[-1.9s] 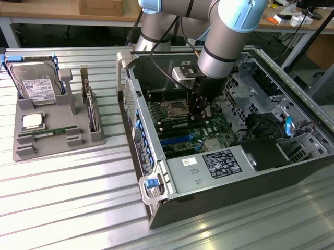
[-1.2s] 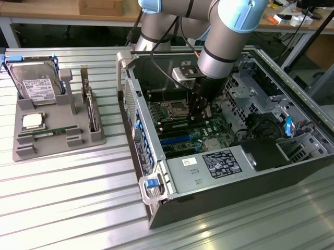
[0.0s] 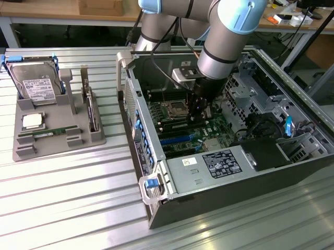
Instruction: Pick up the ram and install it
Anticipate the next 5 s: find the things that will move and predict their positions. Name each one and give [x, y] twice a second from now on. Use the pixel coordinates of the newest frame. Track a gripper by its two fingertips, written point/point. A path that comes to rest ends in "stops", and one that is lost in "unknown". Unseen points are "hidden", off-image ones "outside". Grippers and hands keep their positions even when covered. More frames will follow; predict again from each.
gripper: [188, 122]/[188, 123] [188, 121]/[189, 124] [189, 117]/[190, 119] [197, 117]/[197, 117] [210, 115]/[210, 115] [219, 112]/[220, 112] [221, 109]/[221, 109] [221, 109]/[221, 109] [213, 112]/[213, 112] [207, 115]/[207, 116] [206, 118]/[206, 118]

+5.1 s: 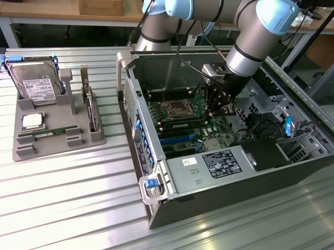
gripper: [206, 118]/[206, 119] [207, 115]/[207, 115] [197, 116]/[197, 117] [186, 118]/[186, 118] [176, 120]/[176, 120] [171, 123]/[171, 123] [171, 124]/[171, 124] [171, 126]/[171, 126] [181, 121]/[181, 121] [195, 119]/[195, 119] [206, 117]/[206, 117]

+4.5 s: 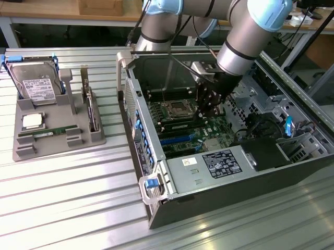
gripper: [195, 119]/[195, 119] [206, 117]/[206, 117] [218, 113]/[218, 114] [221, 108]/[221, 108] stops

